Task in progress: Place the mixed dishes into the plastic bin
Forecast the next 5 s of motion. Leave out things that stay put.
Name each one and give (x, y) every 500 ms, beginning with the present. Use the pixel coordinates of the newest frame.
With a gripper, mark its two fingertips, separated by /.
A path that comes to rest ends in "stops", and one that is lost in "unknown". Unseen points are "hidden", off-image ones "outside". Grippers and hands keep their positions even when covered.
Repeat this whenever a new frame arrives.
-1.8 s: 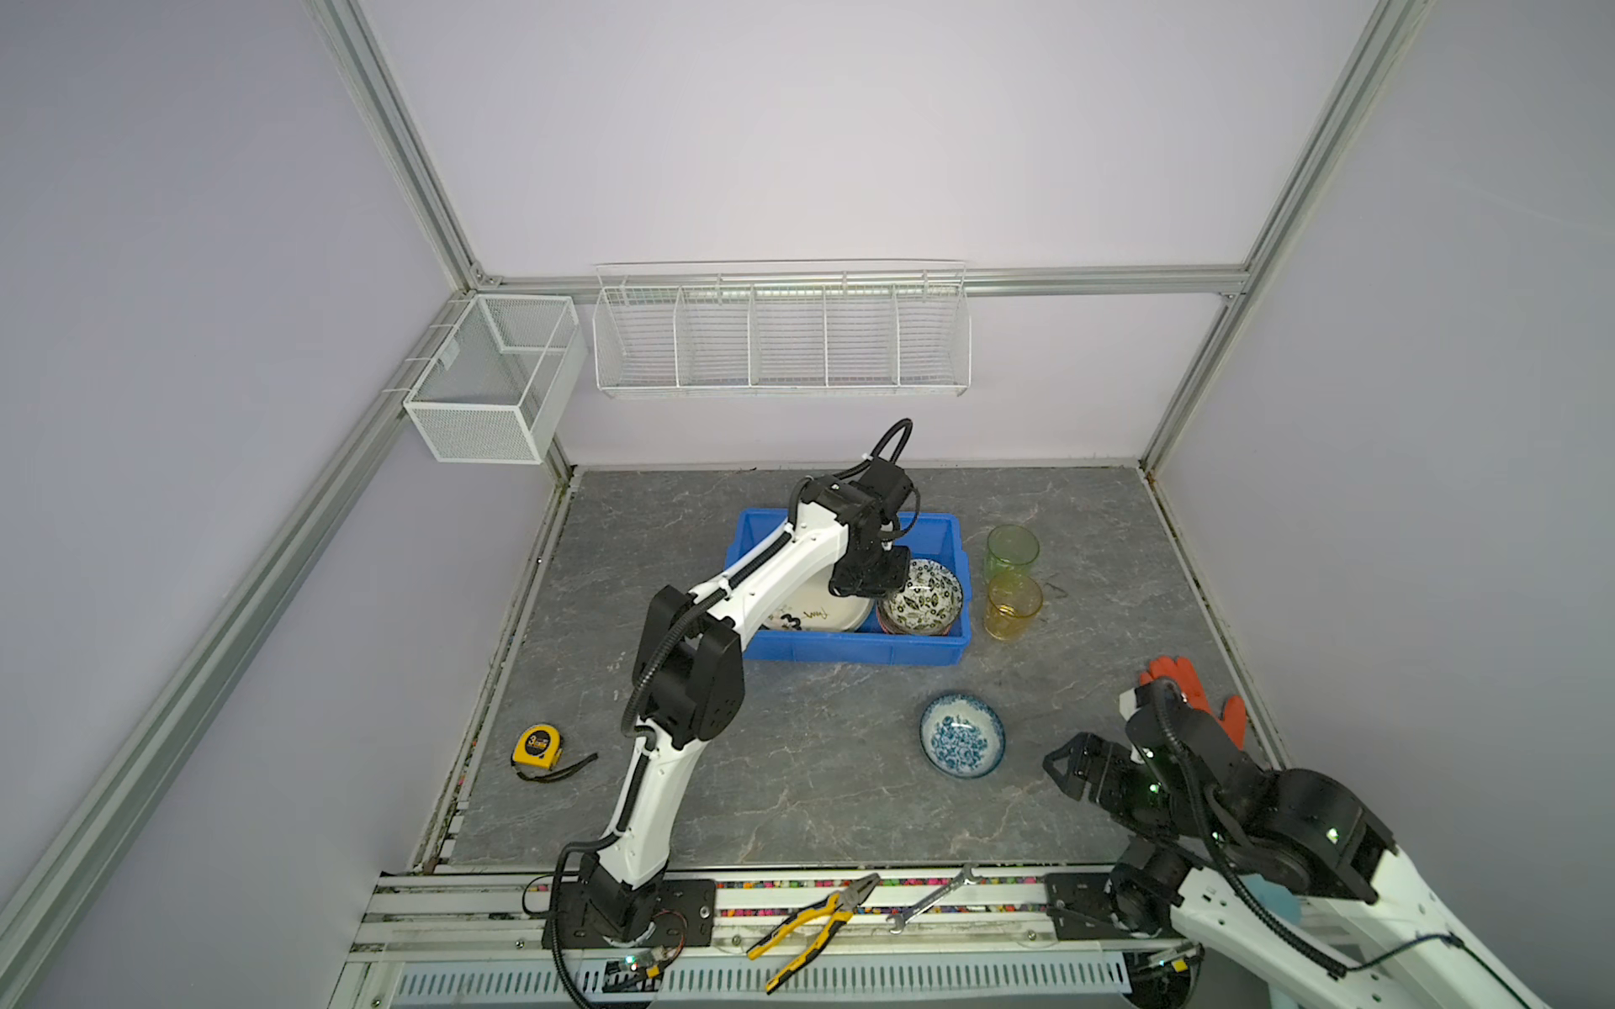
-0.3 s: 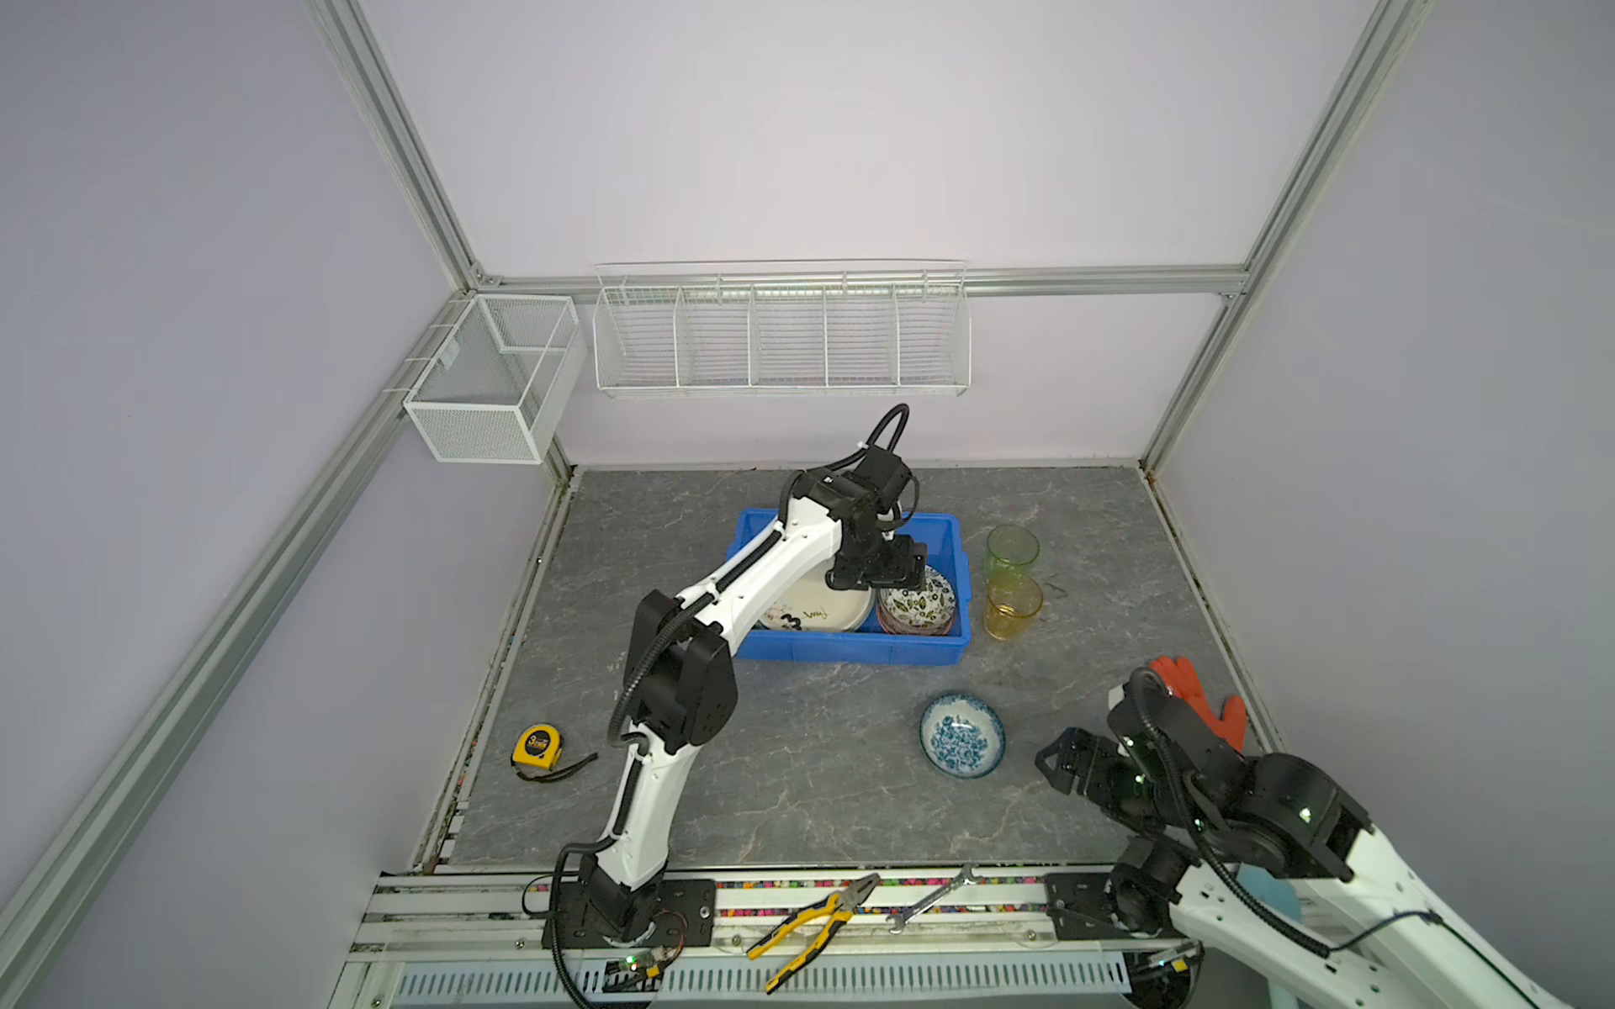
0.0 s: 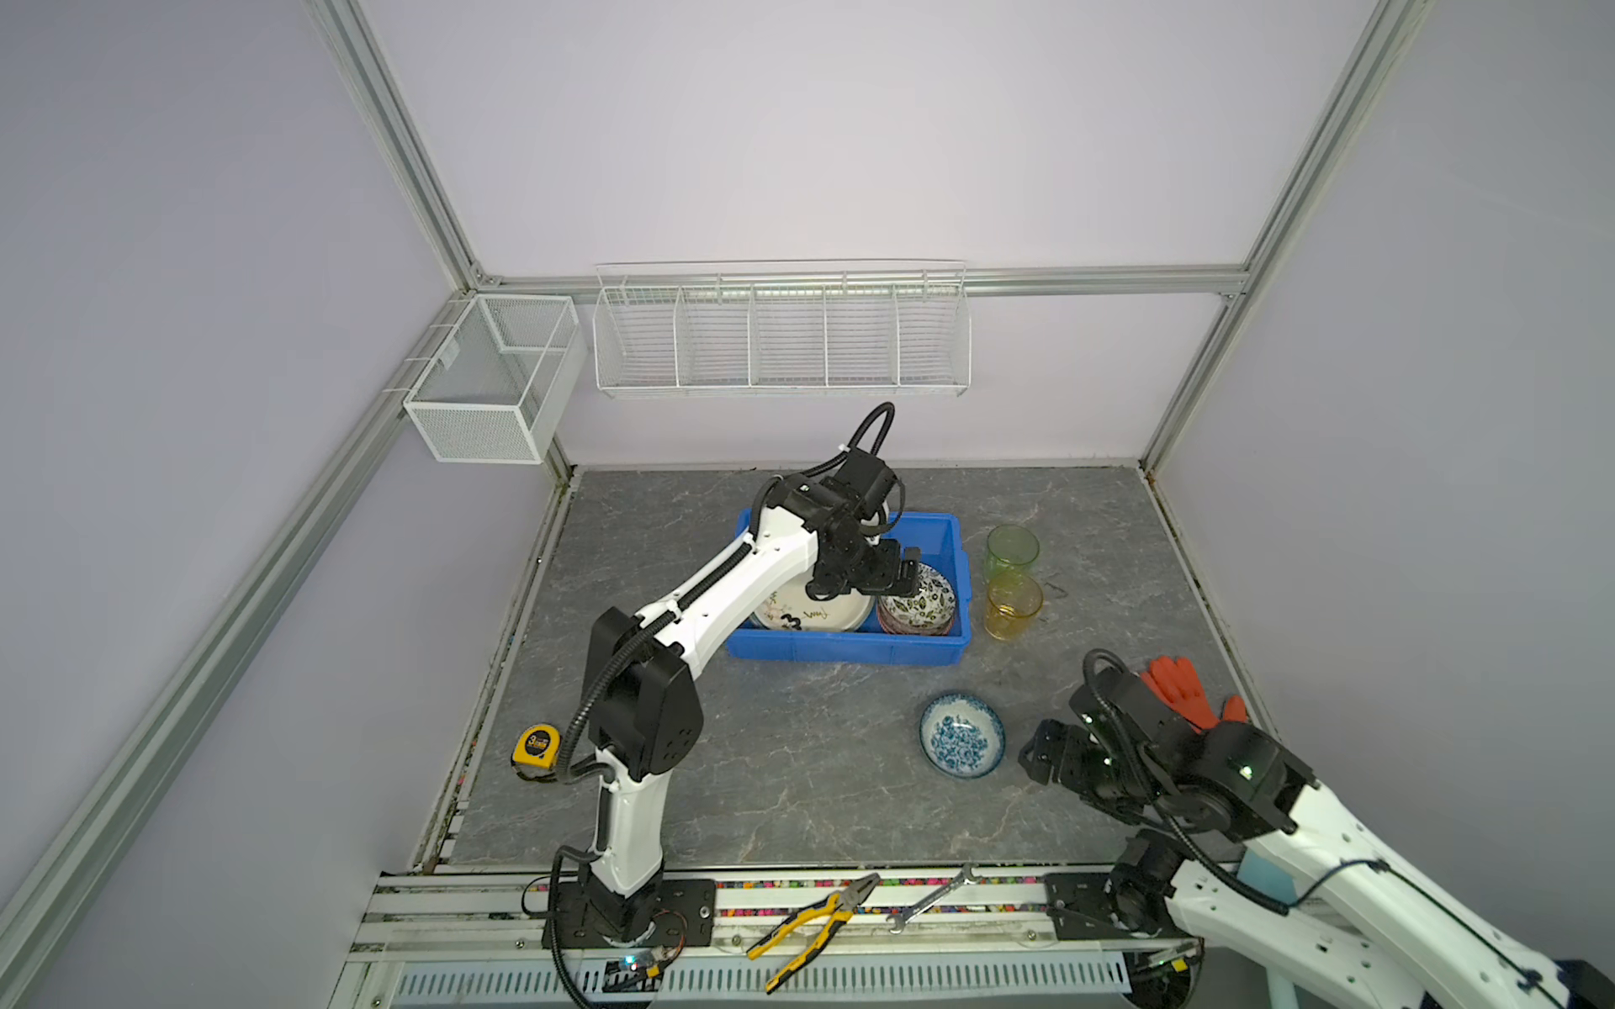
blue floral bowl: (961, 734) (961, 734) (961, 734) (959, 734) (947, 732) (926, 725) (908, 714) (901, 721) (899, 716) (904, 713) (910, 691)
robot's left gripper: (854, 590)/(918, 592) (799, 619)/(865, 618) (750, 642)/(819, 636) (714, 669)/(785, 658) (705, 673)/(777, 661) (697, 697)/(769, 682) (734, 721)/(803, 706) (802, 710)/(865, 707) (841, 709)/(871, 710) (862, 709)/(866, 710) (872, 689)/(875, 689)
robot's right gripper: (1020, 750)/(1075, 776) (984, 742)/(1045, 764) (976, 737)/(1027, 754) (973, 746)/(1004, 754) (969, 742)/(987, 747) (961, 724)/(963, 724) (943, 711)/(945, 711) (934, 717)/(936, 717) (930, 711)/(932, 711) (935, 711)/(939, 712) (938, 698)/(978, 704)

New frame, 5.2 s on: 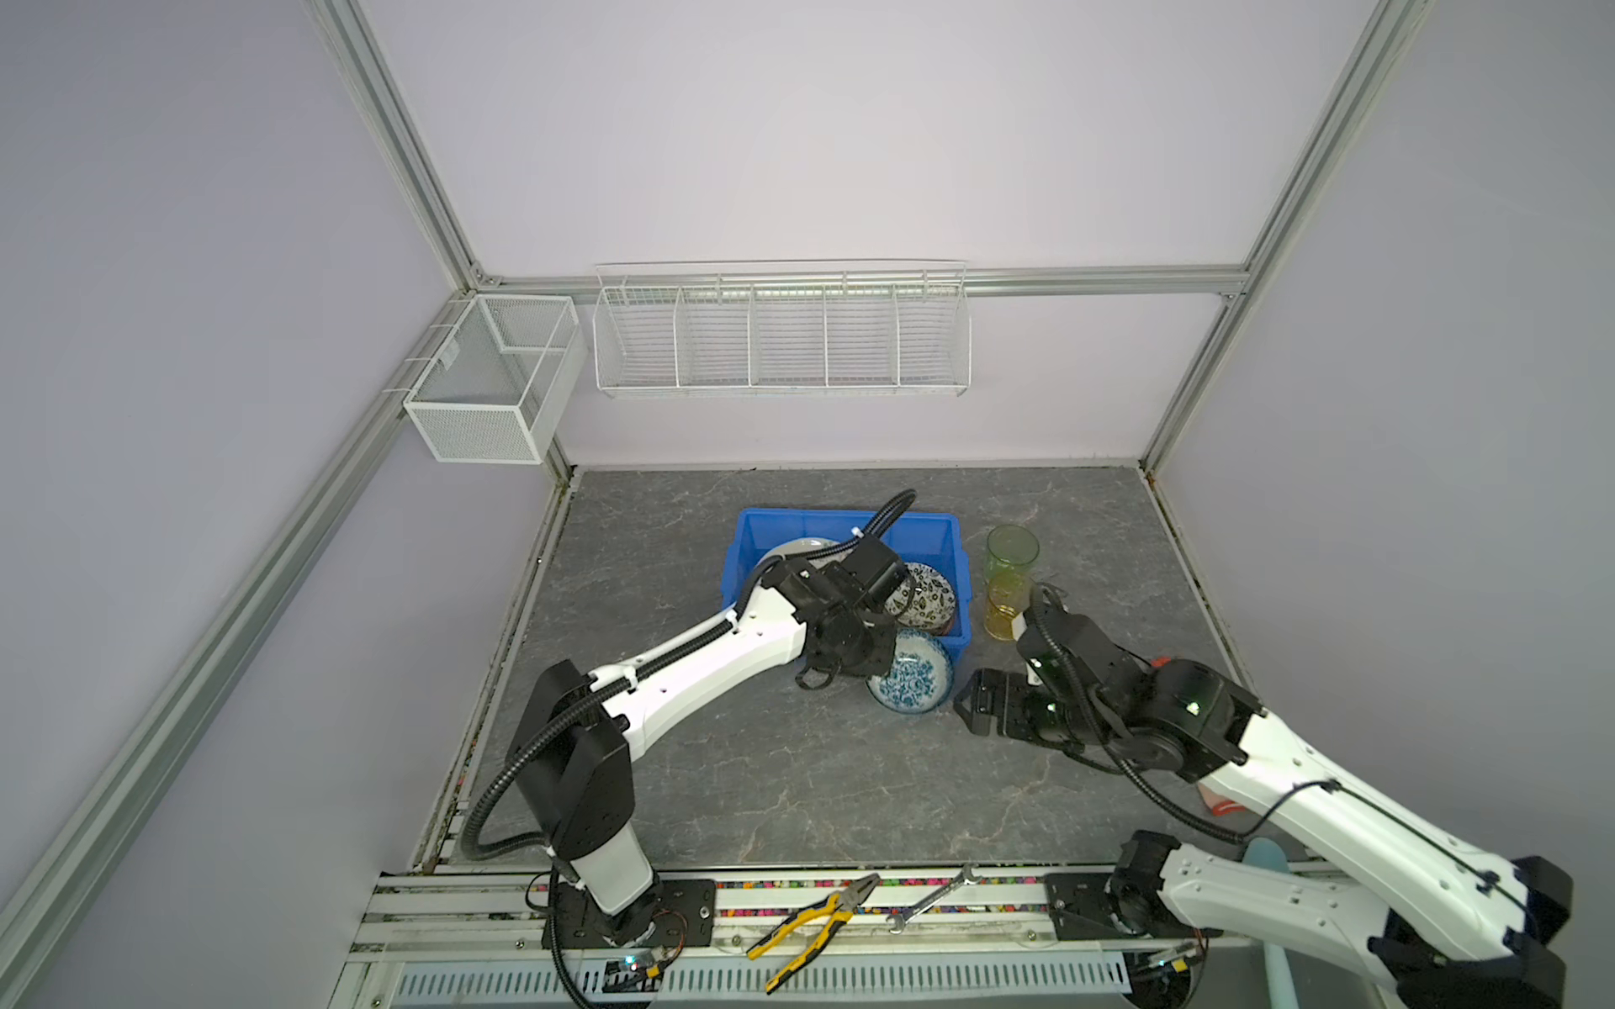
blue floral bowl: (908, 671) (912, 643) (915, 615) (918, 588) stops
robot's left gripper: (870, 665)/(873, 666) (880, 614)/(884, 615) (885, 570)/(888, 570) (887, 579)/(890, 579) (889, 580)/(892, 581) (890, 584)/(901, 585) (885, 580)/(915, 581) (880, 580)/(919, 581) (863, 580)/(924, 581) (840, 589)/(905, 592) (793, 633)/(860, 633)
robot's right gripper: (956, 700)/(1016, 711) (1014, 725)/(1070, 744) (1044, 747)/(1098, 771) (1057, 751)/(1111, 777) (1062, 753)/(1117, 781) (1063, 753)/(1118, 780) (1062, 750)/(1117, 777) (1062, 750)/(1116, 776) (1052, 744)/(1107, 769) (1044, 720)/(1103, 740) (1038, 680)/(1101, 699)

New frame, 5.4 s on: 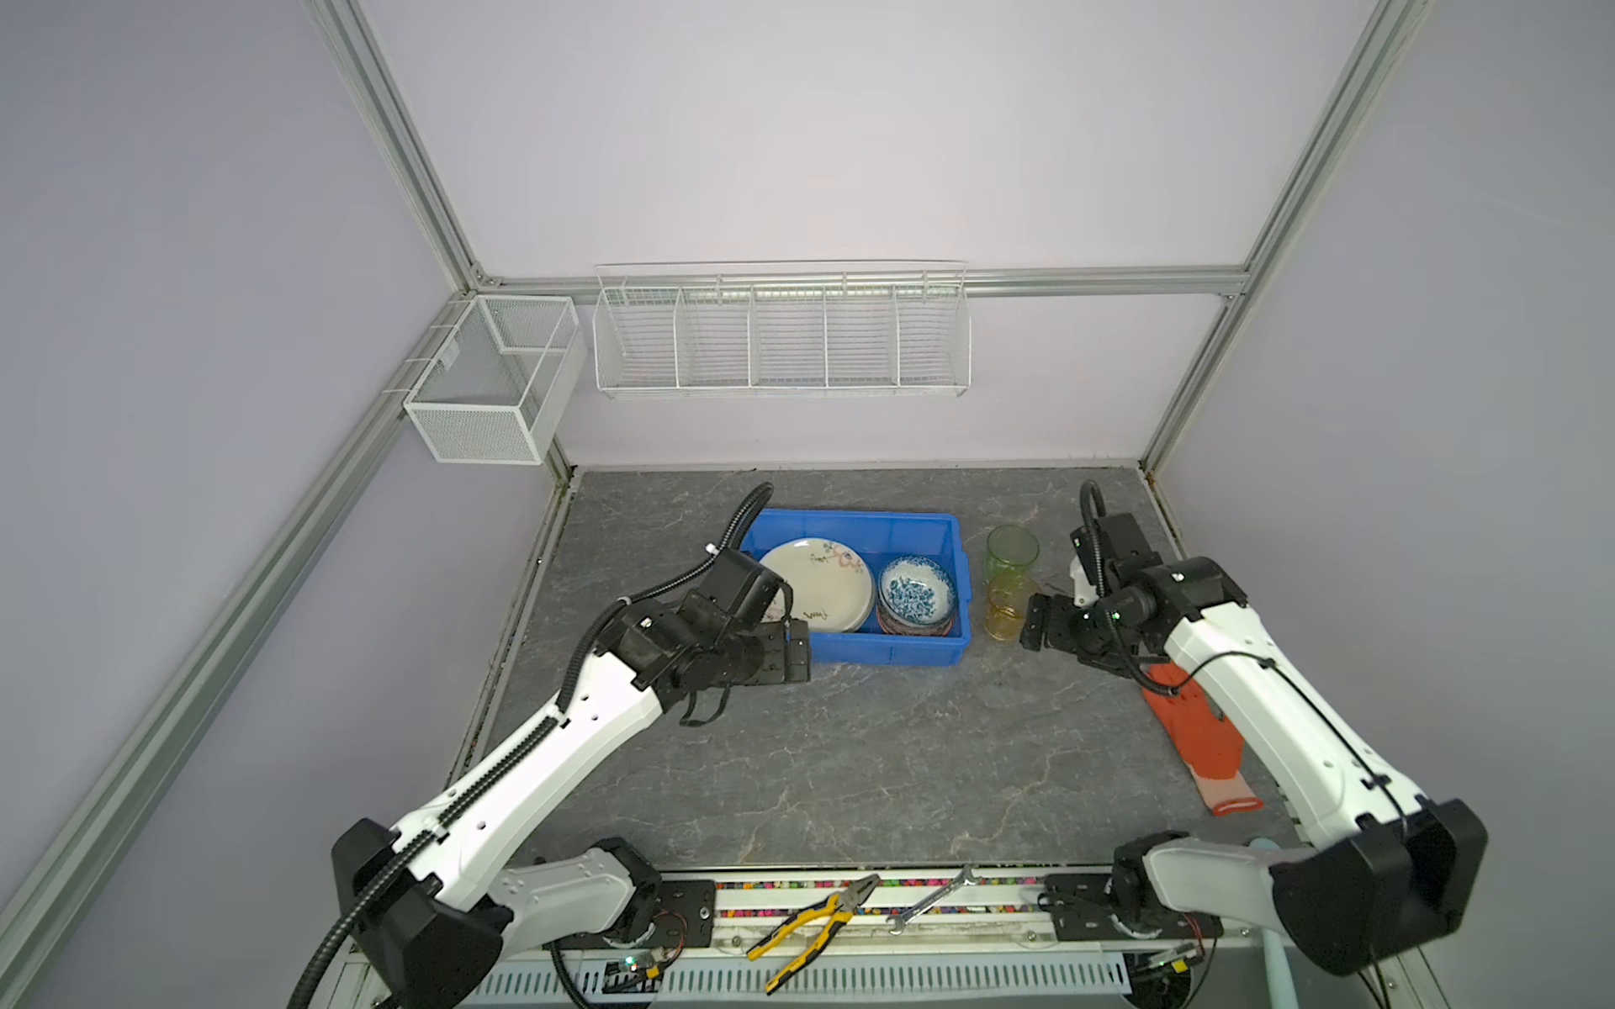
yellow glass cup: (1009, 603) (1009, 603) (1009, 603) (1006, 602) (1004, 597) (1000, 578) (996, 560) (970, 532) (936, 504) (926, 525) (915, 540)
robot's left gripper: (735, 659)/(807, 653) (692, 686)/(767, 675) (672, 700)/(747, 686) (664, 699)/(737, 681) (673, 687)/(743, 672) (700, 658)/(766, 645) (722, 623)/(785, 612) (729, 616)/(791, 607) (704, 630)/(769, 617) (678, 641)/(746, 626) (669, 653)/(737, 637)
robot's right gripper: (1025, 633)/(1087, 651) (1019, 601)/(1073, 615) (1019, 600)/(1050, 607) (1021, 596)/(1040, 600) (1029, 599)/(1035, 600) (1053, 587)/(1055, 587) (1047, 570)/(1048, 570) (1002, 522)/(1003, 522) (967, 499)/(968, 500) (955, 519)/(957, 519) (943, 533)/(944, 533)

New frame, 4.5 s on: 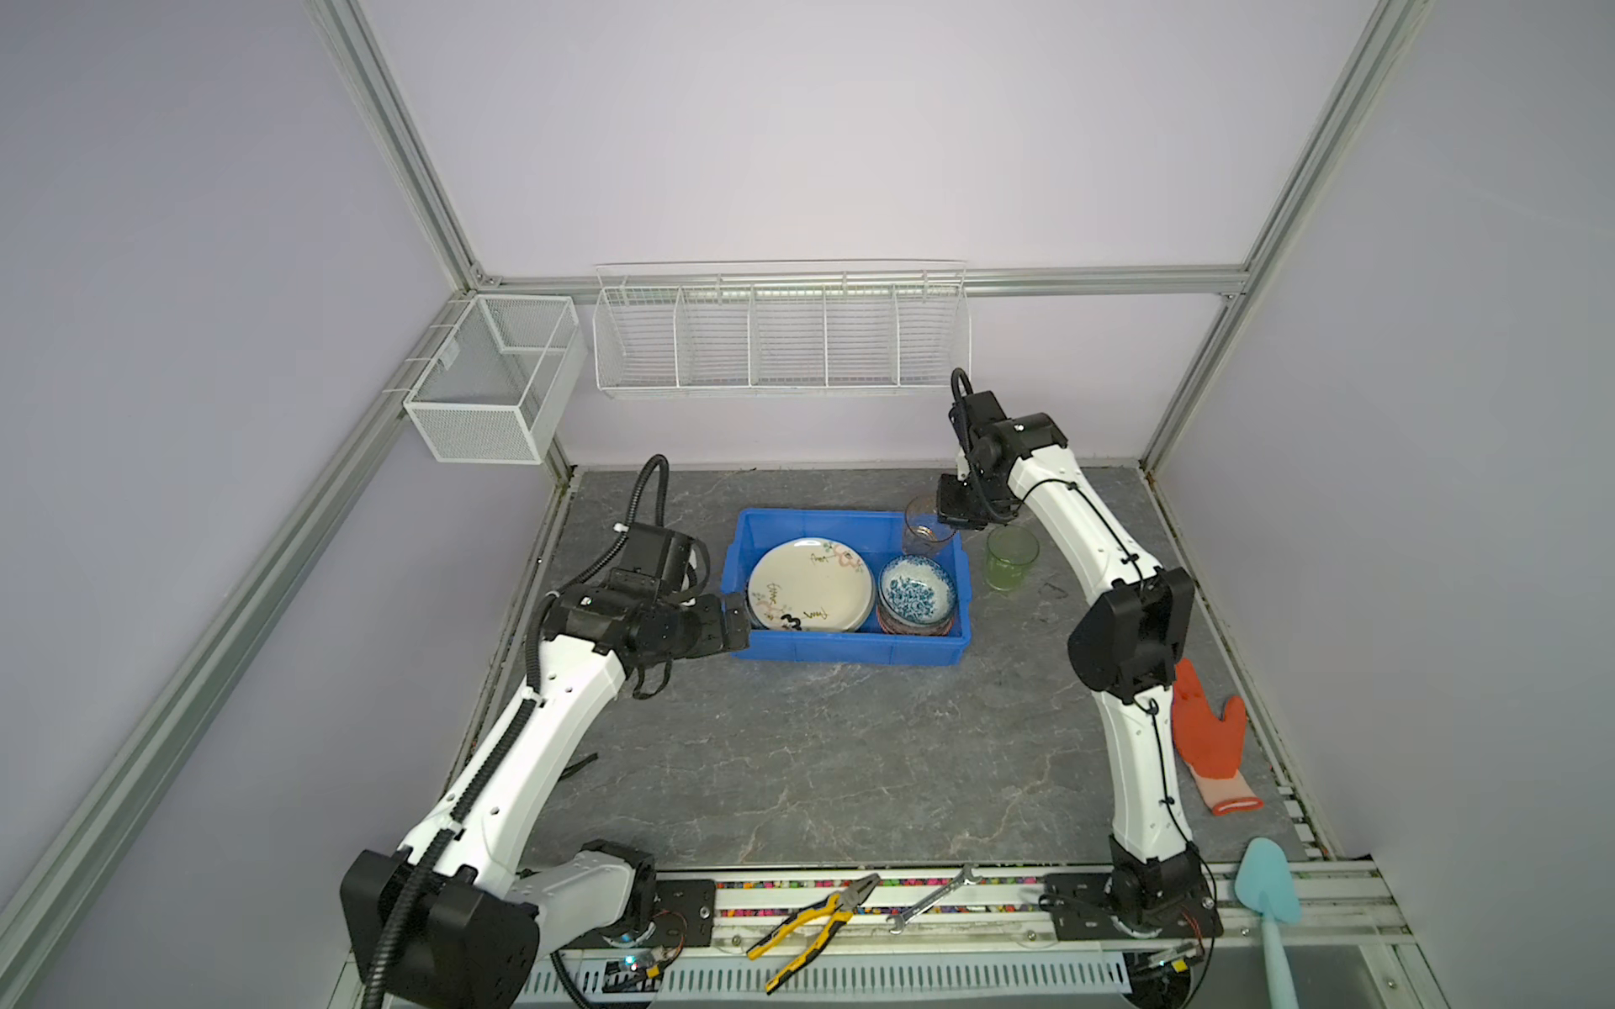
robot's left gripper: (678, 641)/(746, 626) (669, 653)/(737, 637) (665, 659)/(734, 642) (664, 661)/(733, 644) (688, 653)/(753, 635) (728, 597)/(787, 580) (786, 566)/(844, 555) (820, 567)/(876, 564) (820, 562)/(876, 564) (800, 572)/(859, 575) (770, 589)/(830, 590)
robot's right gripper: (955, 519)/(957, 519) (943, 533)/(944, 533) (939, 538)/(941, 539) (932, 536)/(943, 537) (963, 519)/(983, 520) (982, 580)/(1047, 586) (1027, 614)/(1086, 628) (1044, 608)/(1107, 631) (1036, 549)/(1083, 567) (1031, 553)/(1064, 565) (1027, 558)/(1051, 566)

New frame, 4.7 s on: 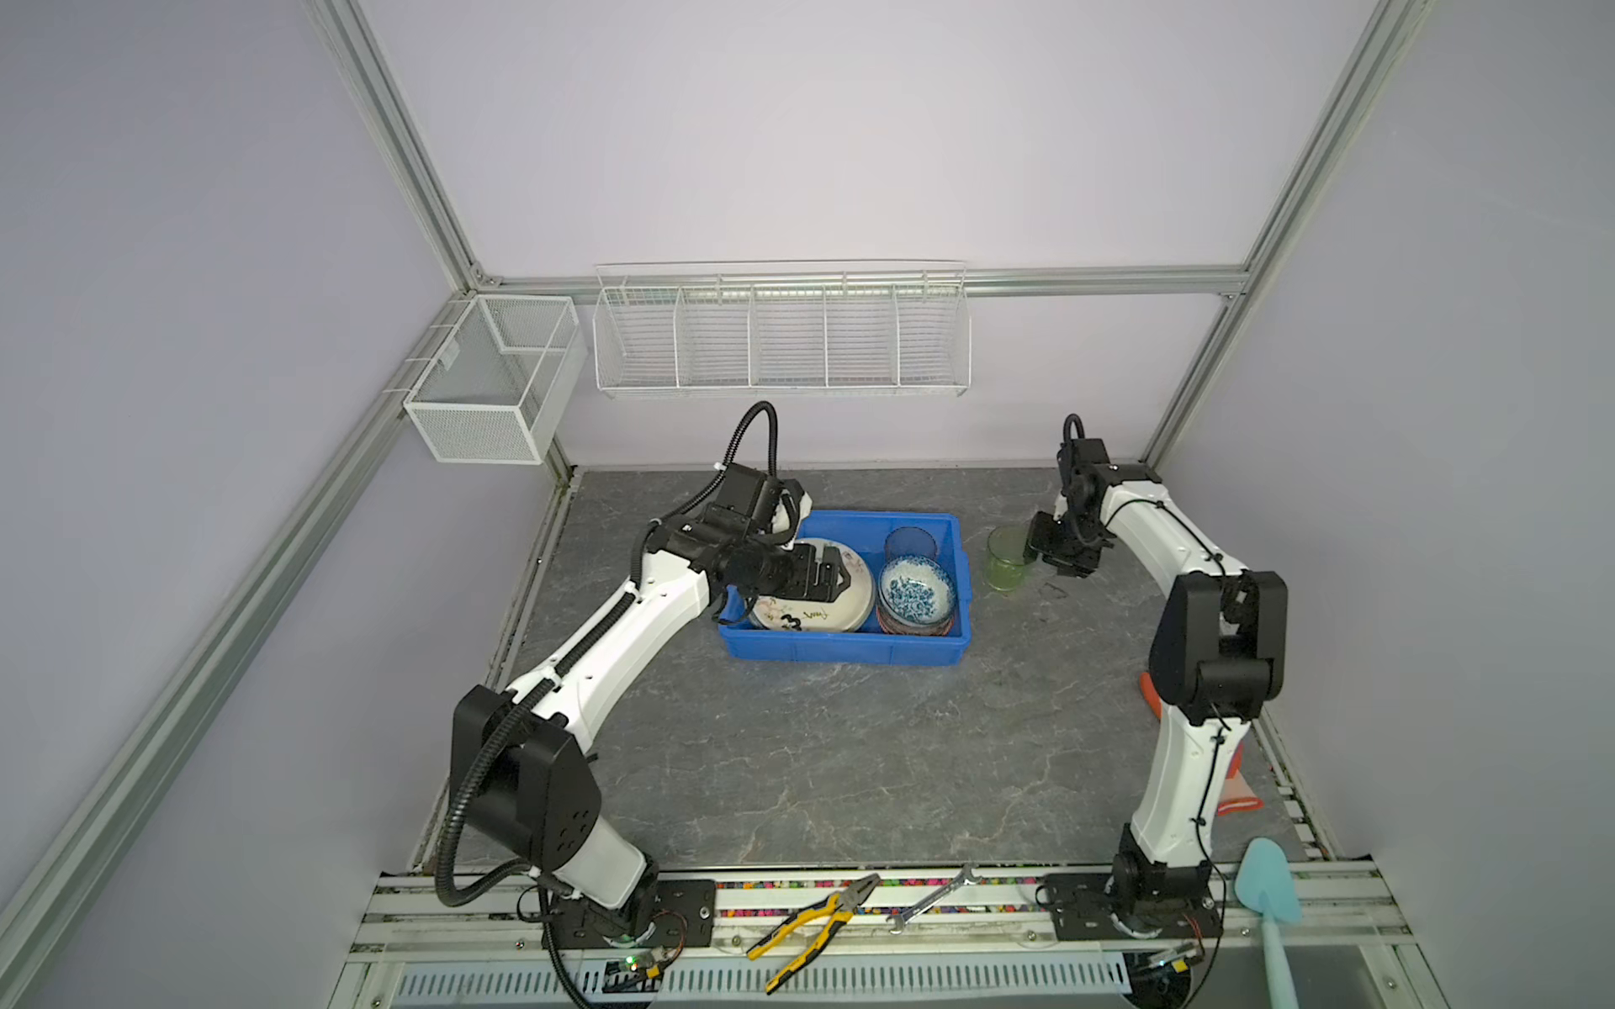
green glass cup: (1009, 557) (1009, 559) (1009, 557) (991, 542) (937, 496) (906, 525) (911, 535) stops
robot's left gripper: (788, 579)/(847, 582) (756, 595)/(817, 594) (738, 610)/(801, 607) (725, 619)/(790, 615) (713, 625)/(778, 620) (708, 631)/(773, 625) (707, 632)/(771, 625) (706, 635)/(771, 628) (706, 634)/(770, 627) (709, 618)/(773, 608) (673, 572)/(739, 560)
robot's right gripper: (1030, 554)/(1060, 564) (1031, 555)/(1044, 560) (1038, 555)/(1040, 555) (1023, 539)/(1025, 539) (969, 488)/(970, 489) (937, 517)/(938, 517) (943, 522)/(944, 522) (936, 526)/(944, 526) (935, 514)/(961, 515) (976, 527)/(1025, 529) (1028, 596)/(1092, 599)

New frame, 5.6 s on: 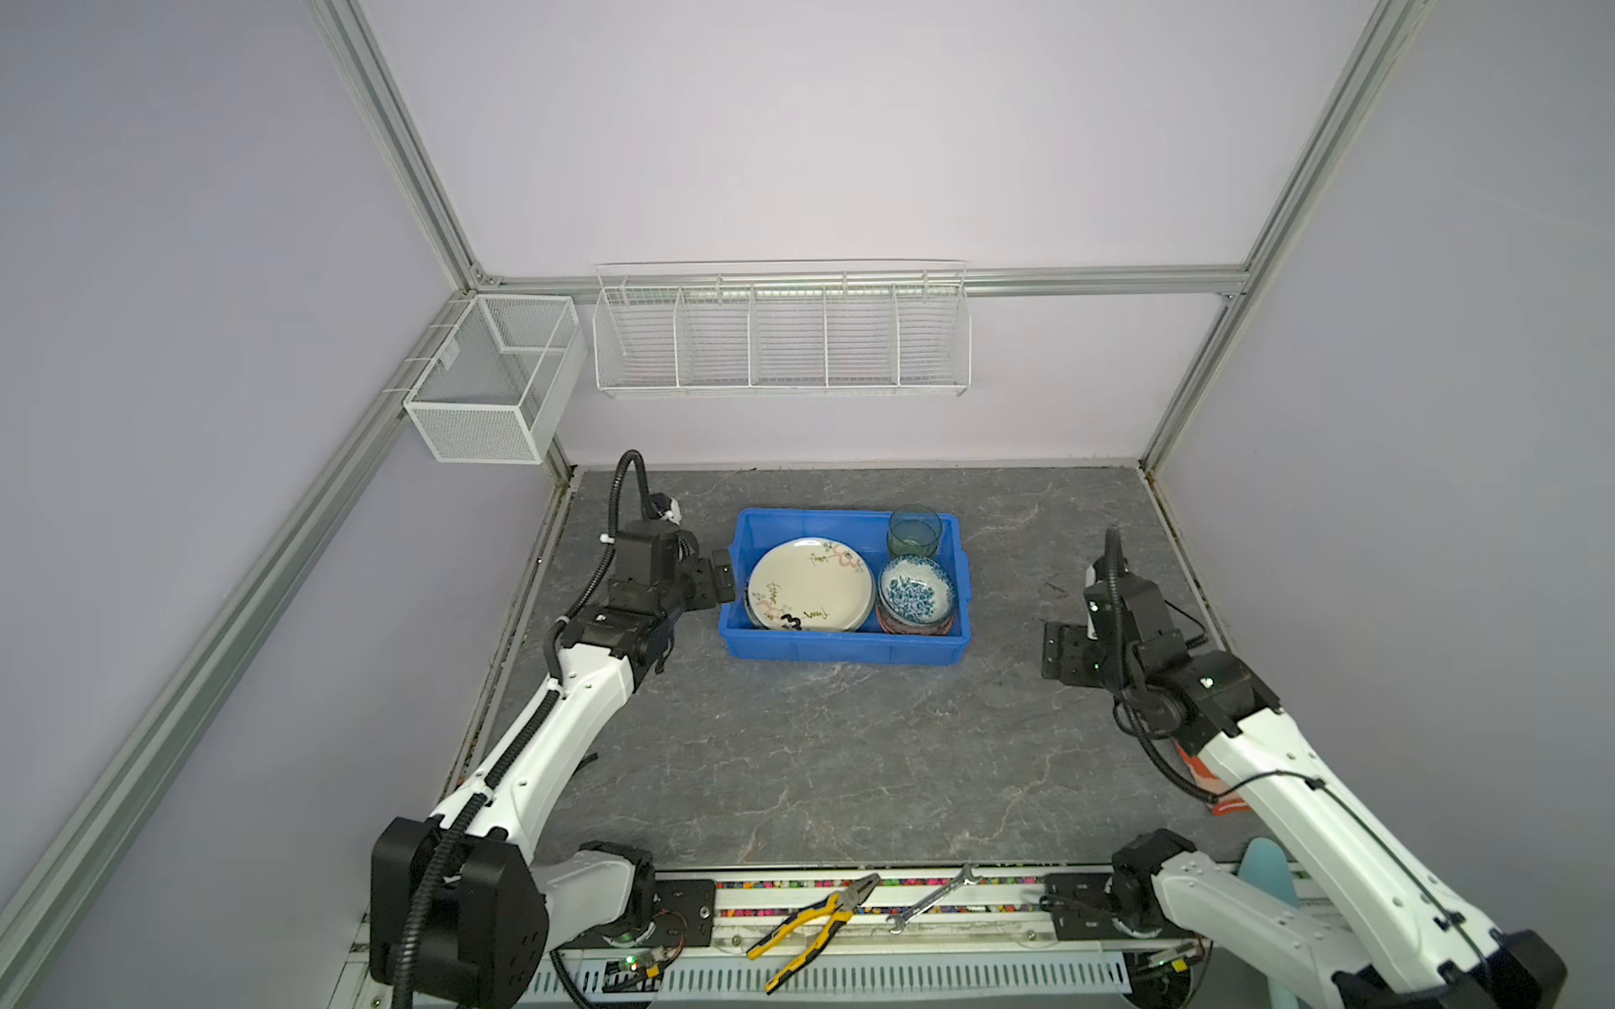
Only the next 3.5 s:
robot's left gripper: (661, 569)/(727, 560) (655, 594)/(719, 588) (598, 580)/(666, 569) (600, 604)/(664, 591) stops
robot's right gripper: (1050, 634)/(1113, 640) (1071, 643)/(1134, 650) (1081, 642)/(1142, 649) (1084, 618)/(1143, 625) (1069, 601)/(1125, 605) (1054, 599)/(1106, 601) stops

